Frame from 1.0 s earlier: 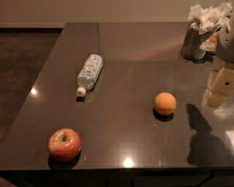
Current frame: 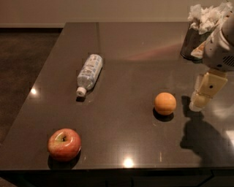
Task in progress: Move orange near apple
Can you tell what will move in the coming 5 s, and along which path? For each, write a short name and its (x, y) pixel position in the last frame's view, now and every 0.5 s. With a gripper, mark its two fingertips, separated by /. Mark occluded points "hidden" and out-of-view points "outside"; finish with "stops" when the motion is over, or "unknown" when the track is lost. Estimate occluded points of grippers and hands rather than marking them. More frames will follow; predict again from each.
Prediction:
orange: (165, 104) (165, 104) (165, 104) (165, 104) (160, 105) (152, 106) (144, 107) (127, 117) (114, 123) (108, 124) (105, 124)
robot gripper: (194, 108)/(192, 54) (186, 117)/(182, 65) (178, 126)/(171, 76) (170, 125)/(164, 82) (161, 124)/(155, 87) (151, 122)/(145, 92) (142, 120)/(136, 98) (126, 131)/(117, 106) (114, 138)/(104, 111) (108, 138)/(97, 112) (106, 138)/(95, 112)

